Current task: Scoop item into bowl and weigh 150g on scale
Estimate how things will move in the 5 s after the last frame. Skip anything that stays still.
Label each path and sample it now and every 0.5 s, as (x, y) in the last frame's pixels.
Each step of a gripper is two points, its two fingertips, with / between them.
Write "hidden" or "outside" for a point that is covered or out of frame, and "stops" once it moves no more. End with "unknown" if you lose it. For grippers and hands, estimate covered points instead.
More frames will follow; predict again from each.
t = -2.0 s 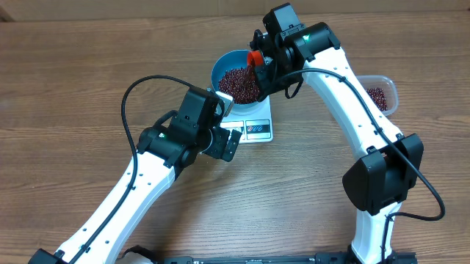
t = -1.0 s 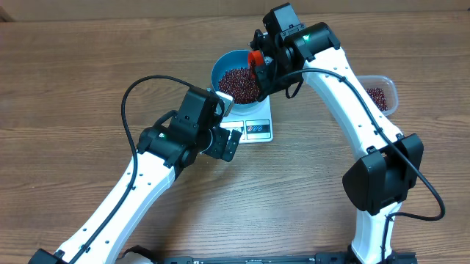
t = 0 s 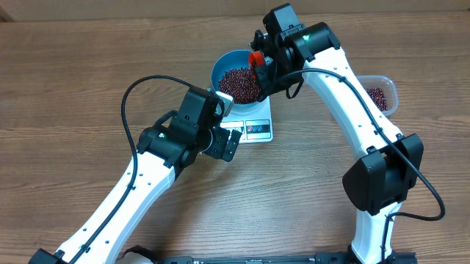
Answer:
red scoop with blue handle: (258, 63) (260, 63) (260, 63) (255, 65) (255, 65) (255, 65) hidden hidden hidden hidden (358, 55)
robot's right gripper: (265, 86)/(265, 86) (269, 84)/(269, 84) (269, 83)/(269, 83) (269, 83)/(269, 83) (269, 83)/(269, 83) (263, 85)/(263, 85) (276, 69)/(276, 69) (266, 74)/(266, 74) (270, 69)/(270, 69) (299, 64)/(299, 64) (374, 76)/(374, 76)

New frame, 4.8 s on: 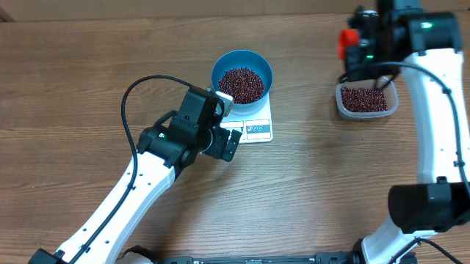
red scoop with blue handle: (350, 47) (369, 68) (374, 81) (371, 88) (367, 95) (367, 95) (364, 97) (359, 100) (353, 99) (367, 99) (372, 92)
robot's right gripper: (351, 71)/(351, 71) (379, 93)/(379, 93) (368, 108)/(368, 108) (364, 113)/(364, 113) (364, 113)/(364, 113) (364, 113)/(364, 113) (361, 116)/(361, 116) (357, 117)/(357, 117) (351, 118)/(351, 118) (366, 115)/(366, 115) (370, 108)/(370, 108)

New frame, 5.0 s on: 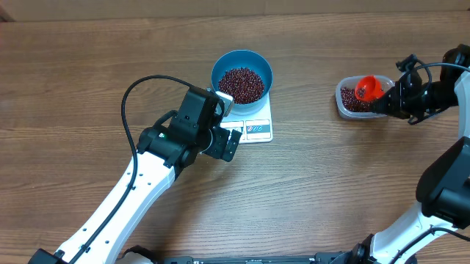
red scoop with blue handle: (372, 92) (337, 78) (301, 65) (277, 64) (268, 67) (267, 66) (264, 67) (260, 68) (272, 63) (303, 47) (374, 57)
robot's right gripper: (370, 108)/(370, 108) (332, 98)/(332, 98) (301, 84)/(301, 84) (277, 84)/(277, 84) (271, 87)/(271, 87) (272, 87)/(272, 87) (270, 86)/(270, 86) (269, 87)/(269, 87) (270, 85)/(270, 85) (302, 68)/(302, 68) (377, 78)/(377, 78)

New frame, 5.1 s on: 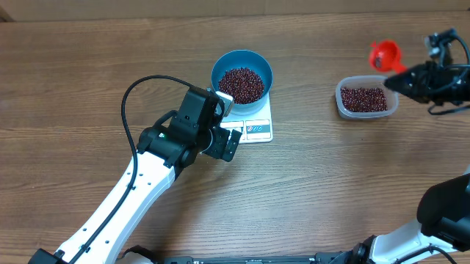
red scoop with blue handle: (390, 60) (387, 78) (377, 81) hidden (322, 43) (258, 54) (254, 67) (252, 72) stops
robot's right gripper: (386, 85)/(386, 85) (377, 106)/(377, 106) (378, 106)/(378, 106) (377, 106)/(377, 106) (308, 55)/(308, 55) (264, 74)/(264, 74) (262, 85)/(262, 85) (261, 89)/(261, 89) (259, 84)/(259, 84) stops

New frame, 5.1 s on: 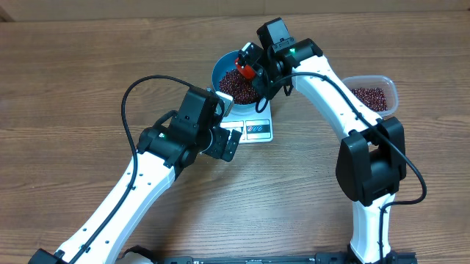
red scoop with blue handle: (249, 72) (249, 74) (248, 76) (246, 73) (252, 72) (265, 75) (284, 76) (342, 71) hidden hidden (395, 71)
robot's right gripper: (261, 84)/(261, 84) (261, 87)/(261, 87) (260, 90)/(260, 90) (257, 84)/(257, 84) (265, 86)/(265, 86) (276, 92)/(276, 92) (293, 93)/(293, 93) (346, 84)/(346, 84) (385, 95)/(385, 95) (386, 99)/(386, 99) (401, 85)/(401, 85)

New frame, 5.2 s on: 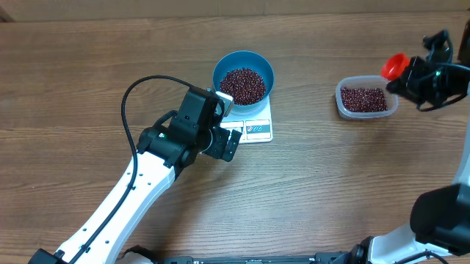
red scoop with blue handle: (395, 71) (374, 92) (364, 104) stops
robot's right gripper: (388, 89)/(388, 89) (365, 106)/(365, 106) (356, 98)/(365, 120) (367, 106)/(385, 131) (370, 134)/(402, 157) (368, 117)/(406, 127) (343, 123)/(386, 115) (333, 144)/(372, 137) (330, 150)/(367, 144) stops

